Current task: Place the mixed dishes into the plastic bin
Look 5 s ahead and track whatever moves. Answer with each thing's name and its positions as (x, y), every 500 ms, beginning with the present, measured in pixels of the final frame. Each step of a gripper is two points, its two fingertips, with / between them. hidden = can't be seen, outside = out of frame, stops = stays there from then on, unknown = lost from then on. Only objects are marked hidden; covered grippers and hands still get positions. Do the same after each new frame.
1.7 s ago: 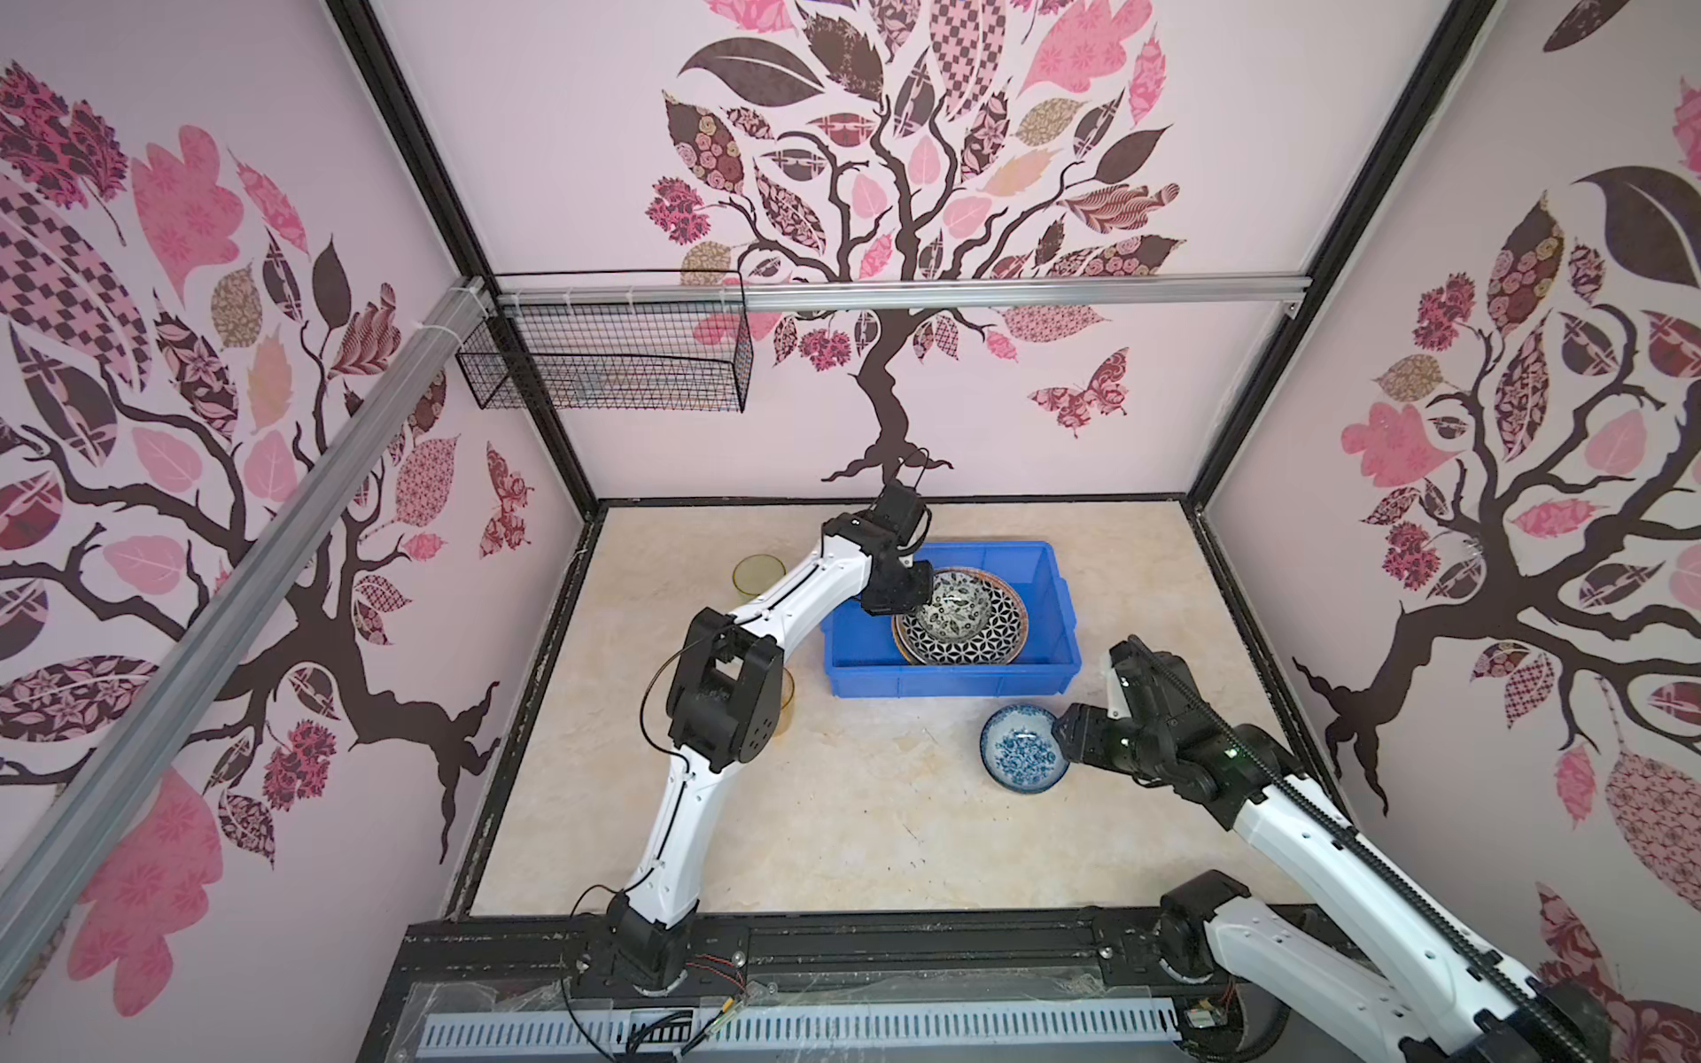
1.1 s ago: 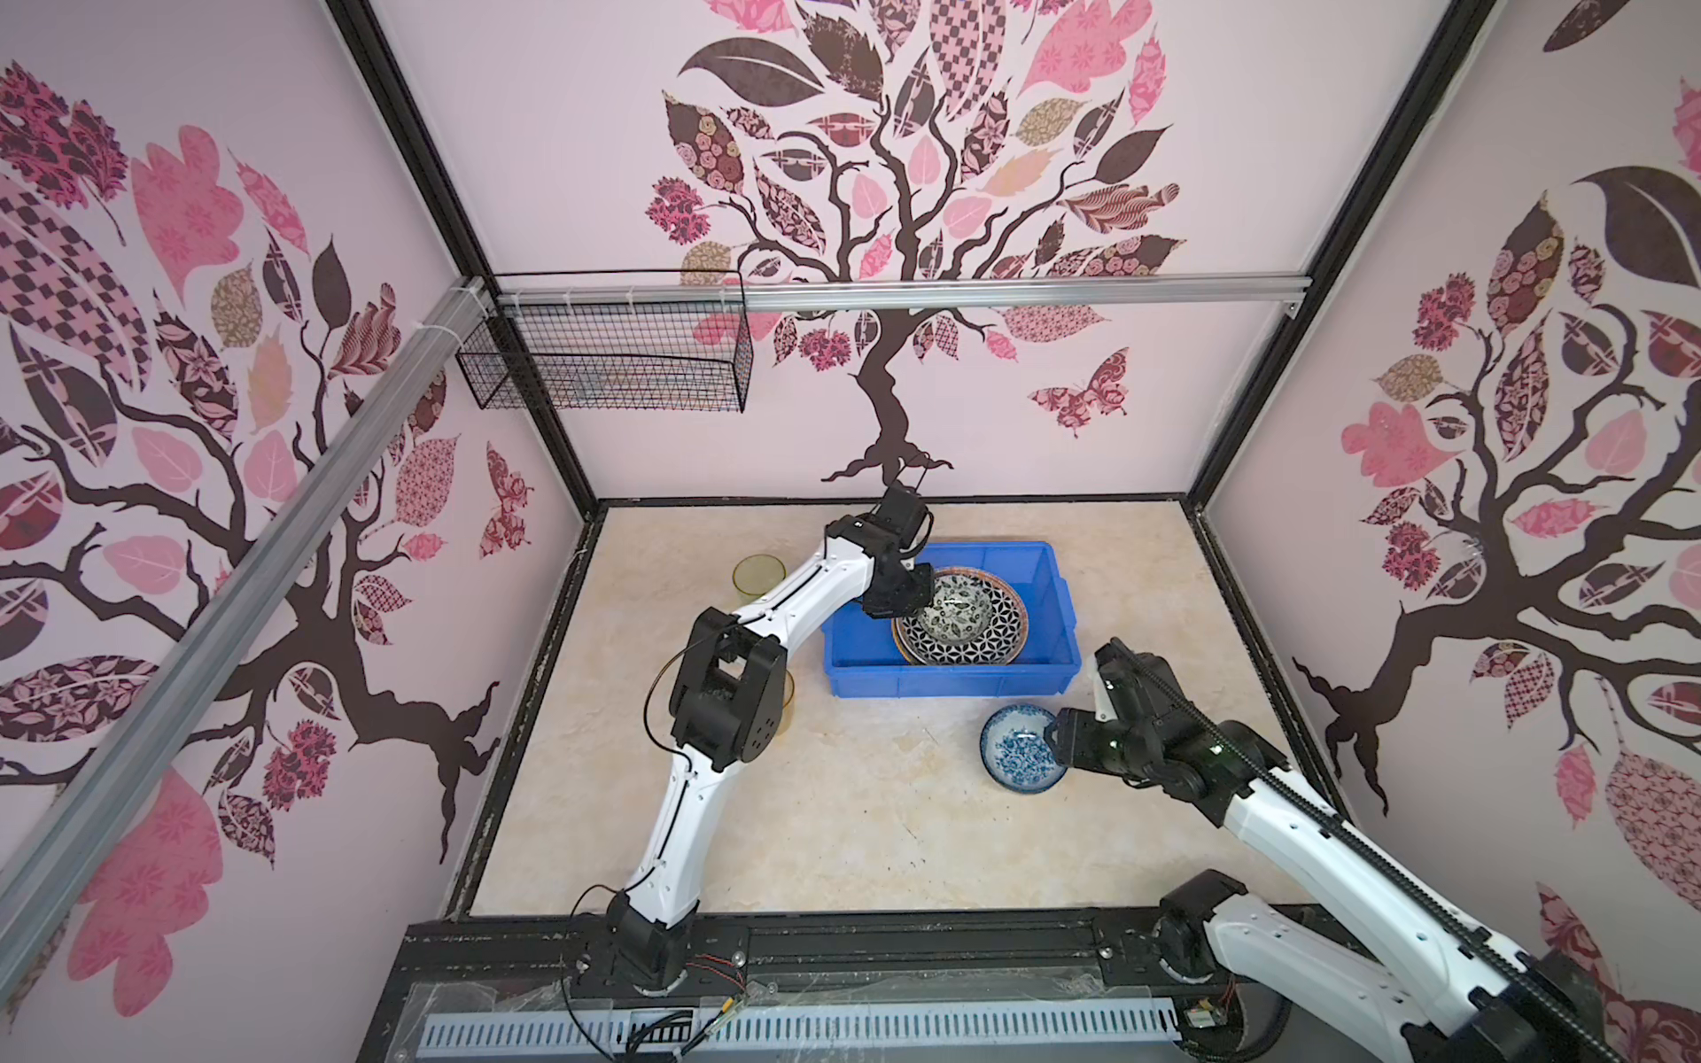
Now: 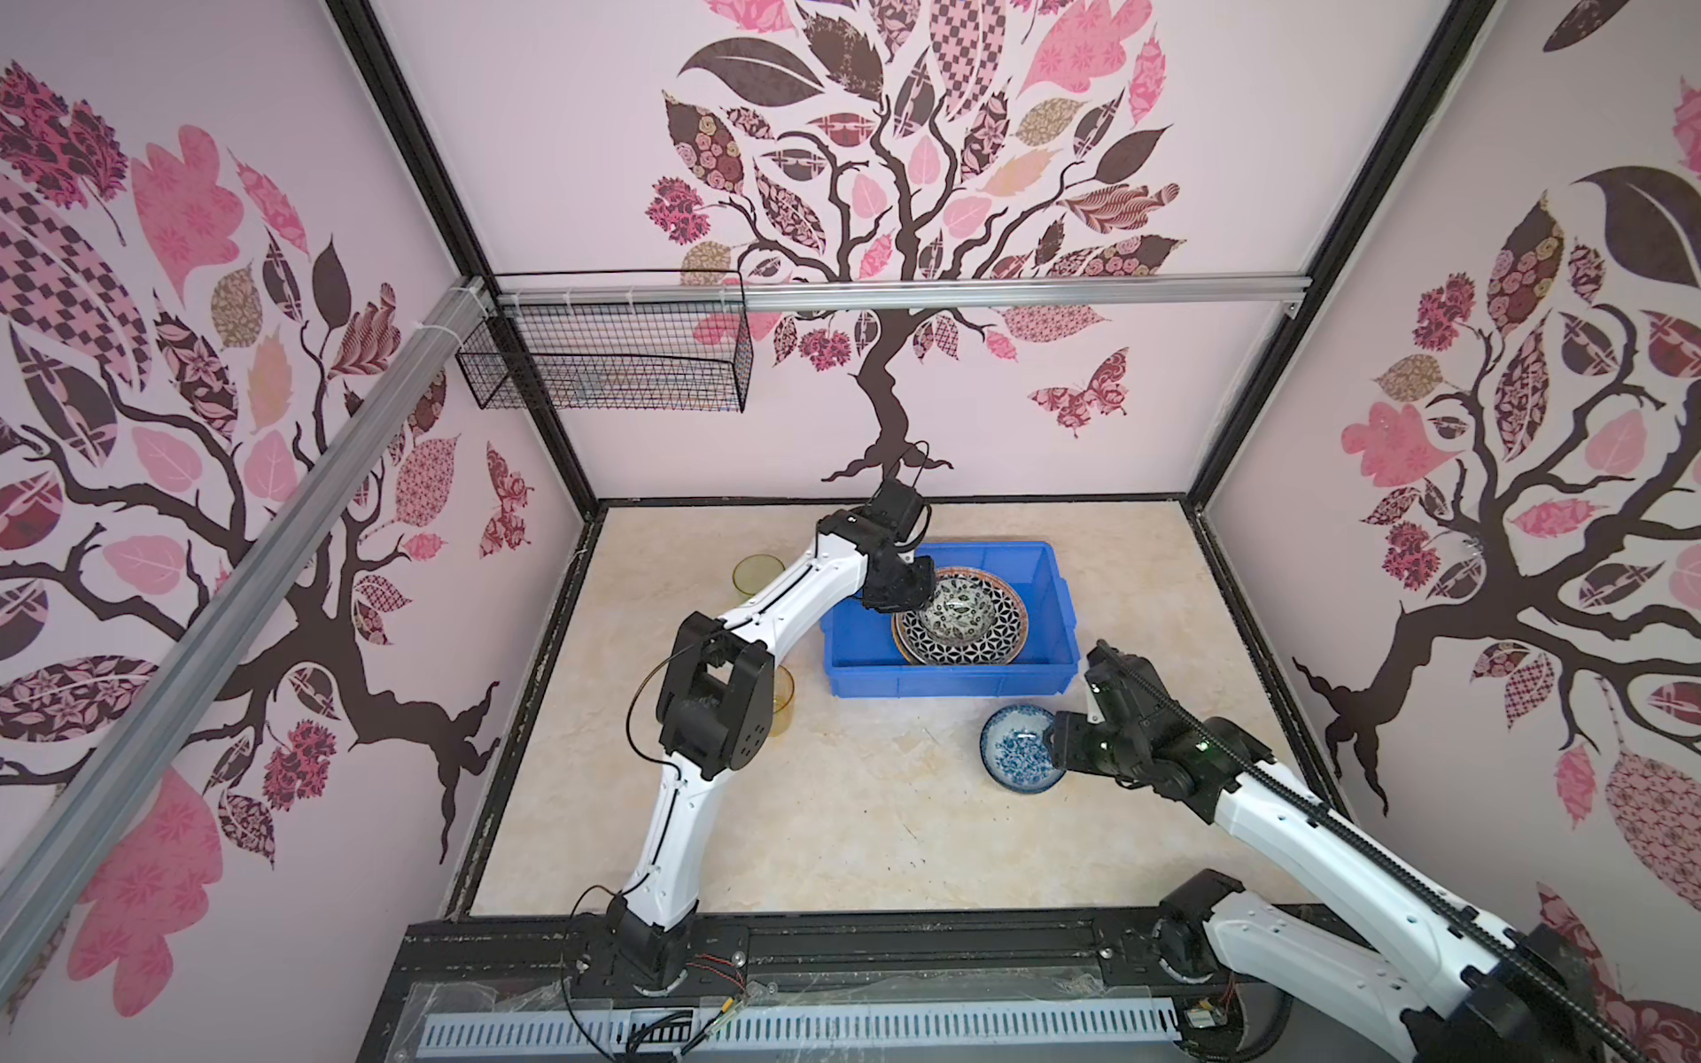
blue floral bowl: (1023, 749) (1023, 749) (1023, 749) (1022, 749) (1016, 745) (1010, 731) (1007, 713) (1003, 695) (993, 663) (978, 622) (965, 595)
robot's left gripper: (914, 603)/(926, 602) (895, 586)/(909, 584) (876, 595)/(890, 593) (864, 615)/(878, 613) (860, 618)/(875, 616) (855, 621)/(869, 619) (850, 619)/(865, 618) (840, 629)/(855, 627) (830, 637)/(844, 635) (828, 649)/(842, 647) (830, 651)/(844, 649)
robot's right gripper: (1043, 738)/(1077, 743) (1042, 739)/(1075, 743) (1044, 735)/(1072, 738) (1047, 734)/(1065, 736) (1052, 735)/(1061, 736) (1051, 737)/(1055, 738) (1046, 725)/(1050, 725) (1042, 698)/(1046, 698) (1031, 666)/(1034, 666) (1013, 618)/(1017, 618) (999, 593)/(1003, 593)

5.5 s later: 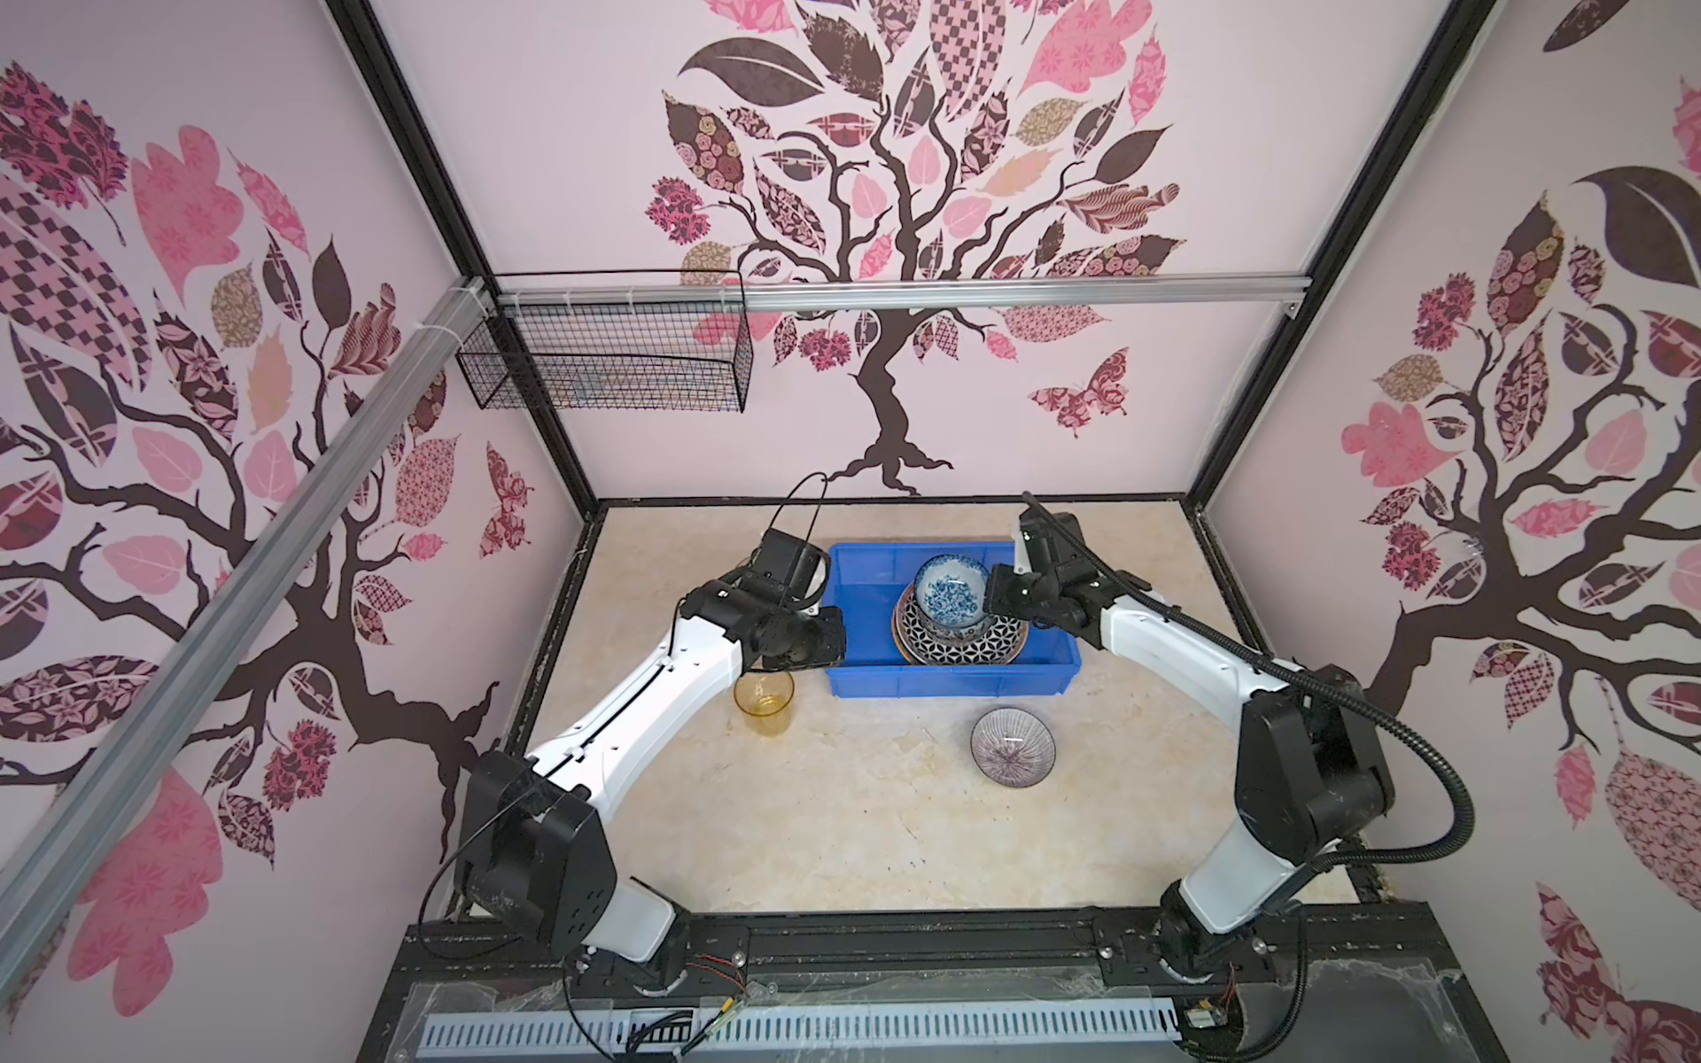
robot's right gripper: (987, 589)/(990, 589) (991, 593)/(994, 594) (992, 601)/(995, 602) (989, 602)/(992, 602) (983, 599)/(993, 601) (982, 594)/(1000, 598) (997, 599)/(1023, 604) (1014, 633)/(1043, 637) (1027, 661)/(1059, 665) (1038, 680)/(1074, 684) (1041, 704)/(1076, 710)

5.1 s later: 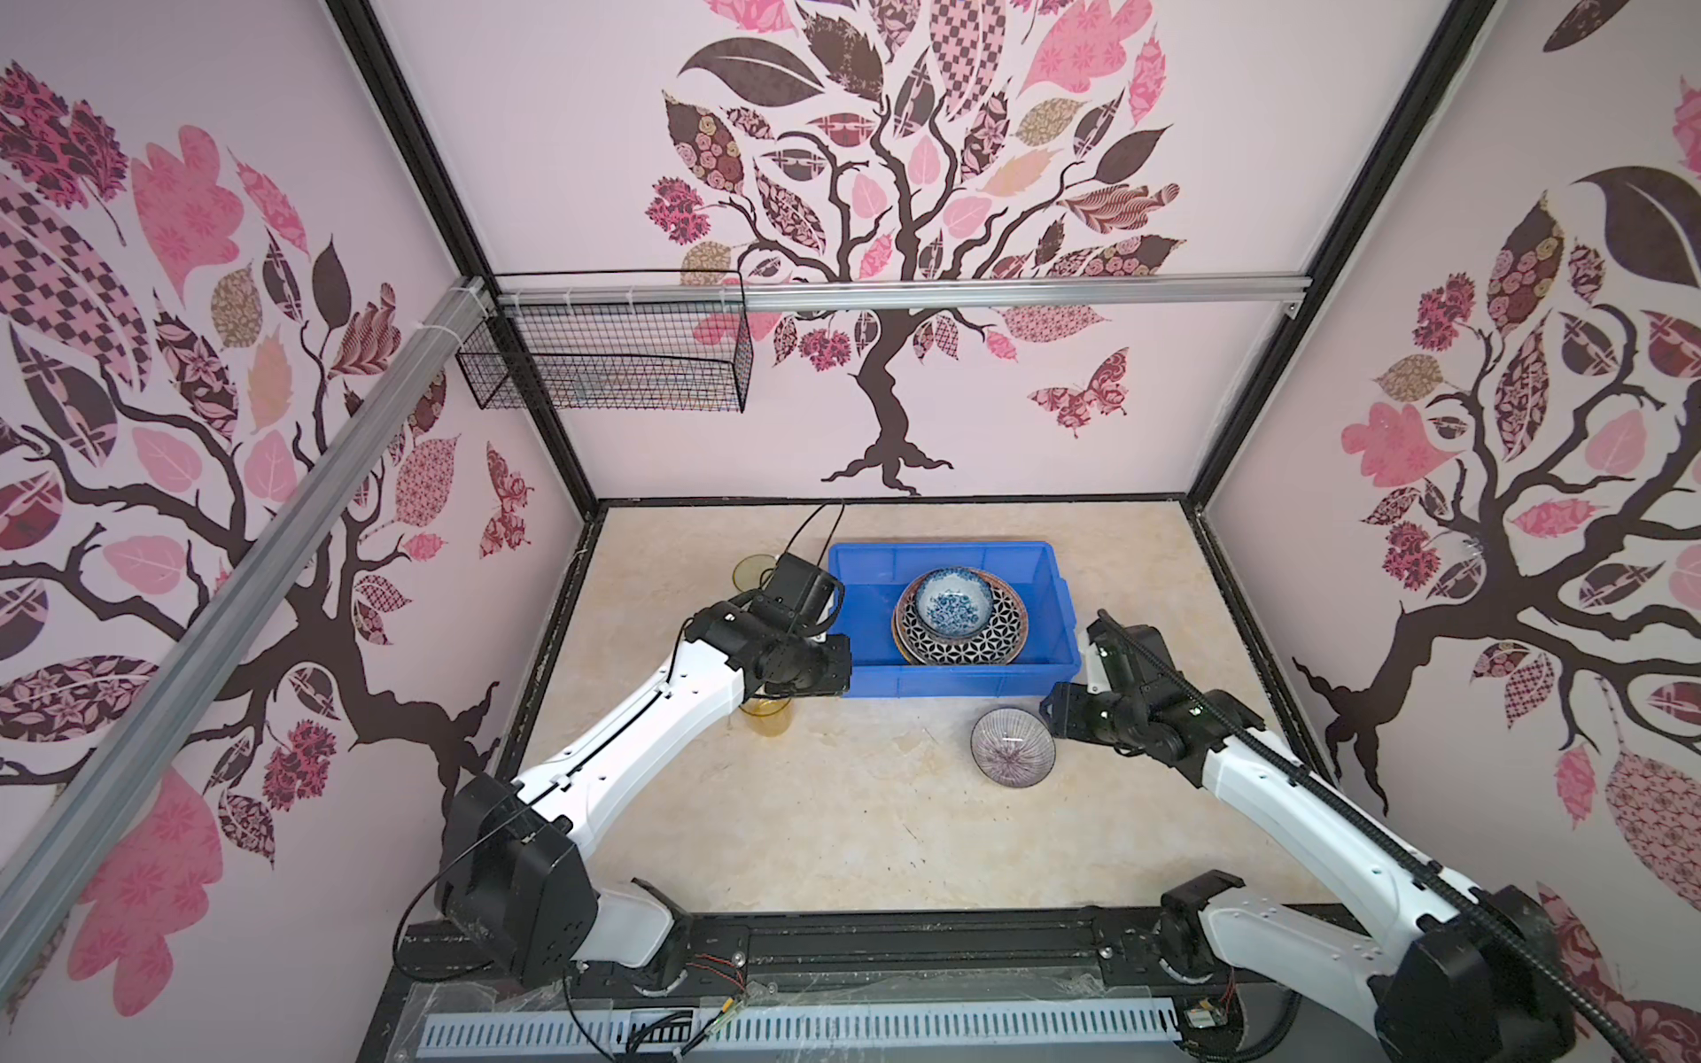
robot's right gripper: (1040, 709)/(1076, 714) (1040, 723)/(1075, 729) (1038, 731)/(1072, 737) (1037, 741)/(1069, 748) (1039, 743)/(1069, 750) (1033, 752)/(1063, 757) (1041, 751)/(1066, 755) (1042, 749)/(1060, 751) (1044, 747)/(1054, 748) stops

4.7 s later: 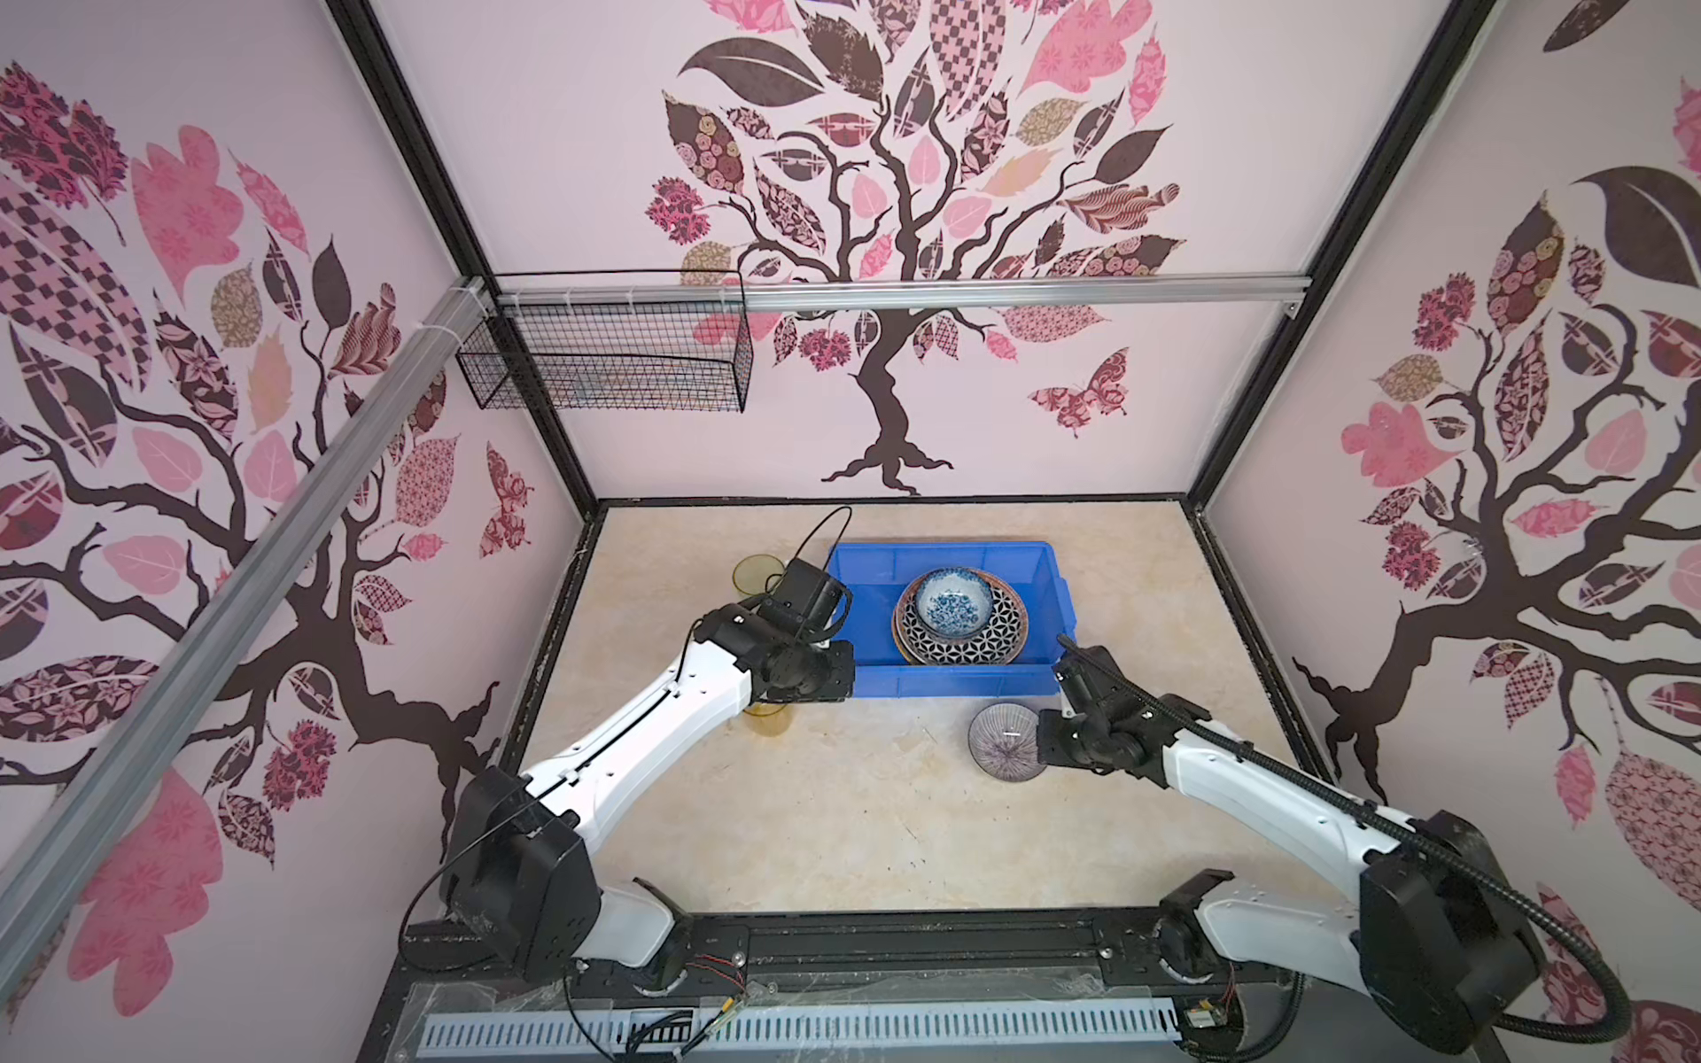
purple striped bowl: (1007, 741) (1010, 744) (1007, 712) (1002, 672) (983, 630) (966, 611) (952, 595) stops
robot's left gripper: (832, 684)/(848, 684) (829, 680)/(846, 680) (819, 675)/(836, 675) (805, 681)/(821, 679) stops
robot's right gripper: (1044, 742)/(1048, 743) (1046, 744)/(1051, 744) (1045, 710)/(1050, 710) (1038, 671)/(1043, 672) (1017, 630)/(1022, 630) (989, 601)/(994, 602) stops

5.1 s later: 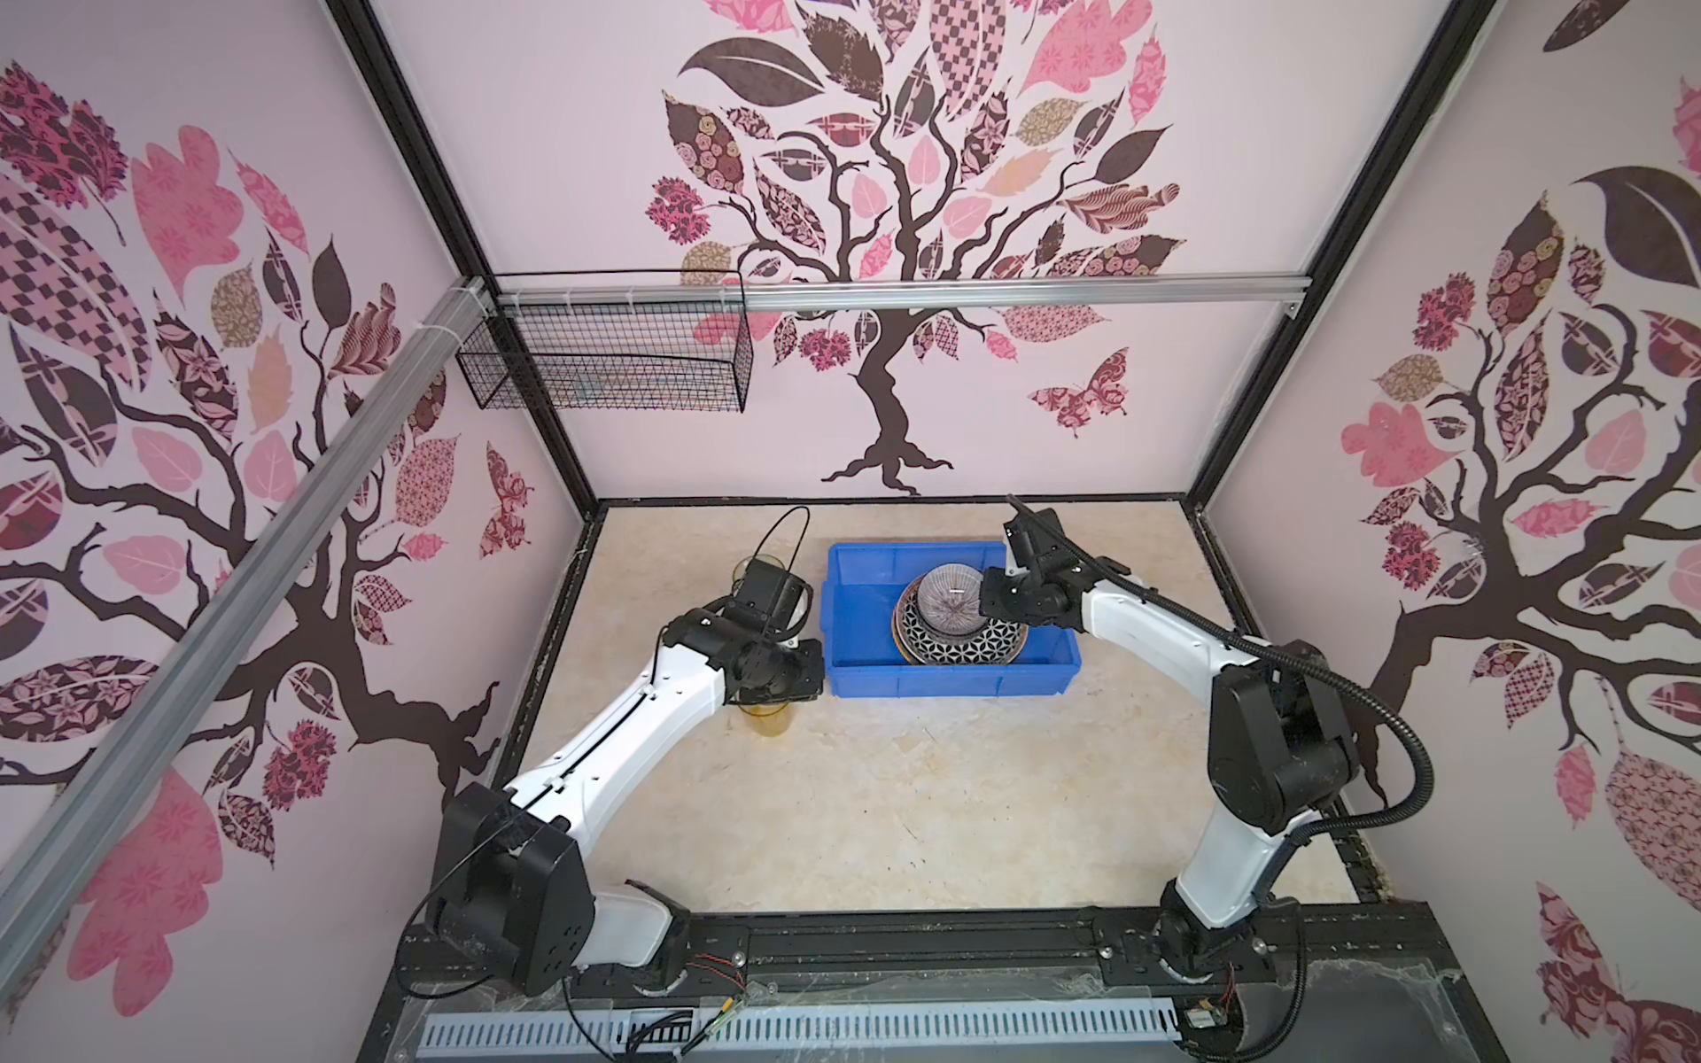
robot's left gripper: (805, 685)/(822, 684) (799, 687)/(816, 685) (788, 684)/(806, 682) (783, 684)/(801, 681) (773, 687)/(791, 685) (763, 689)/(783, 687) (749, 691)/(770, 689) (724, 691)/(747, 687) (721, 694)/(743, 689) stops
robot's right gripper: (987, 598)/(992, 599) (984, 595)/(996, 597) (992, 590)/(1006, 592) (1008, 597)/(1026, 599) (1015, 611)/(1051, 614) (1021, 619)/(1069, 622) (1027, 626)/(1083, 628) (1027, 630)/(1088, 633) (1024, 625)/(1087, 628) (1016, 623)/(1079, 626) (1011, 627)/(1074, 631)

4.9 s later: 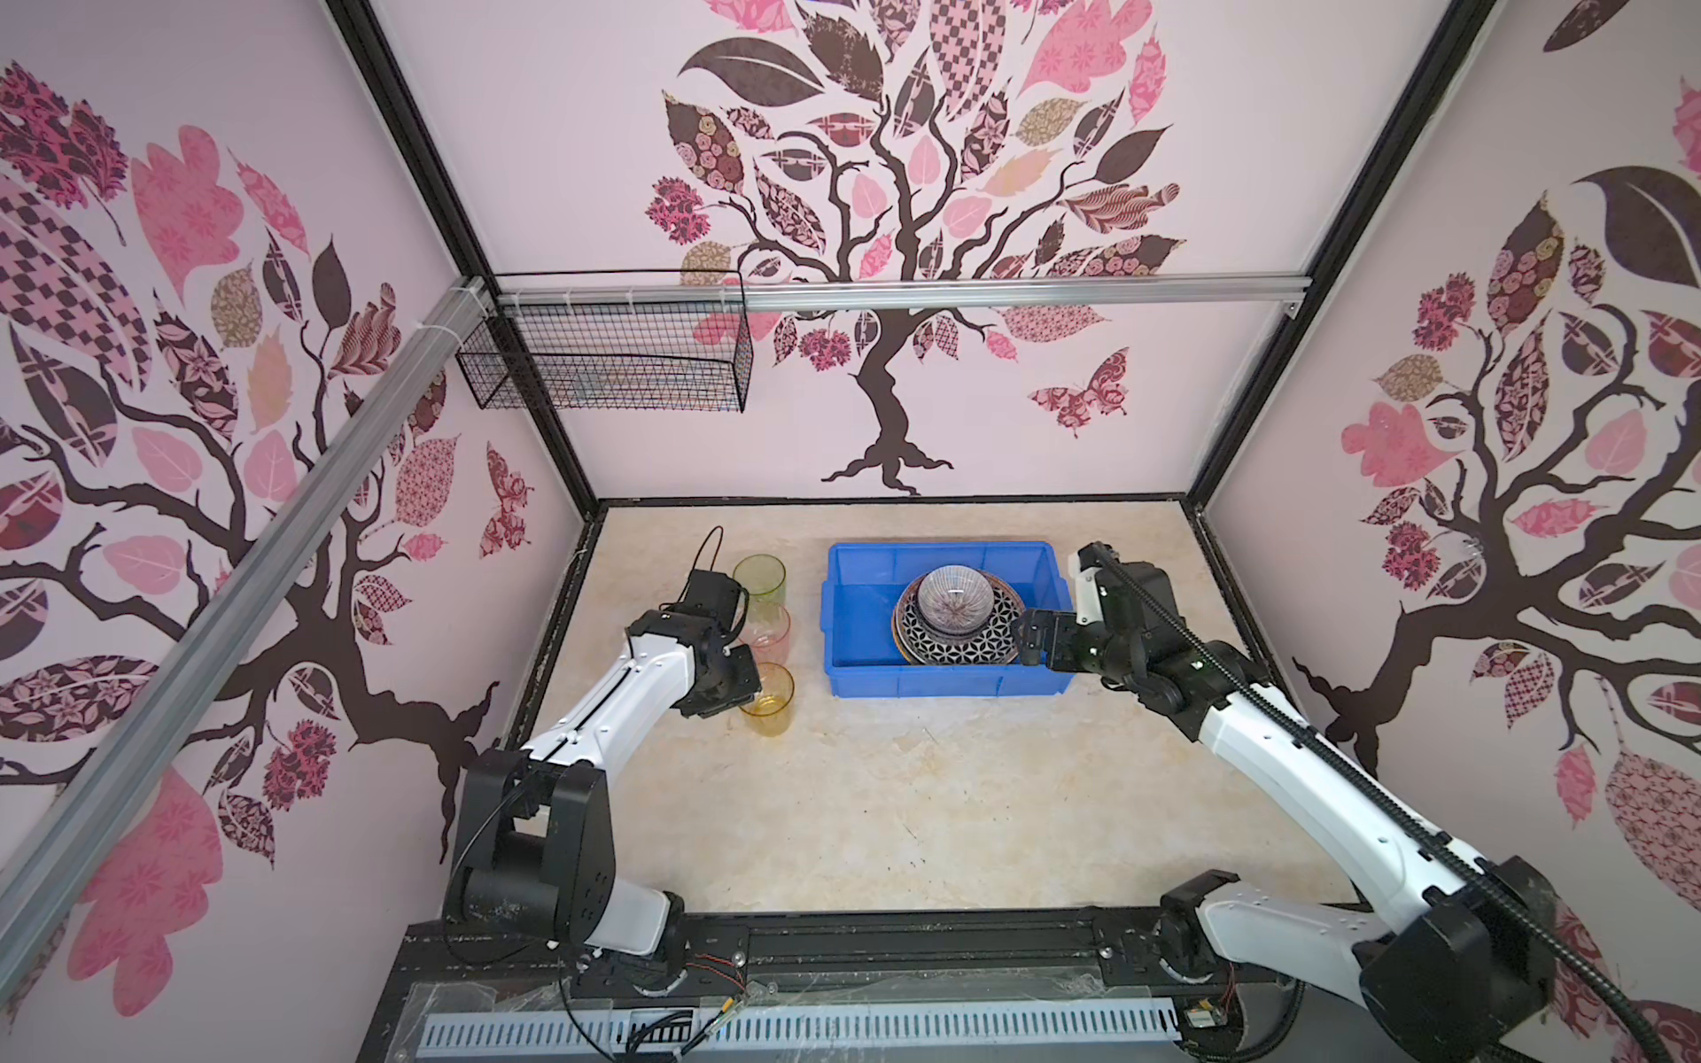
yellow translucent cup: (765, 699) (765, 699) (763, 699) (758, 704) (764, 697) (772, 683) (782, 665) (798, 644) (822, 632) (840, 625) (854, 620)
robot's left gripper: (728, 702)/(745, 696) (734, 706)/(743, 703) (735, 709)/(737, 708) (731, 711)/(733, 710) (735, 707)/(737, 706) (742, 687)/(745, 687) (752, 668)/(754, 668) (761, 652)/(763, 652) (791, 632)/(793, 632) (809, 615)/(811, 615) (825, 612)/(827, 612)

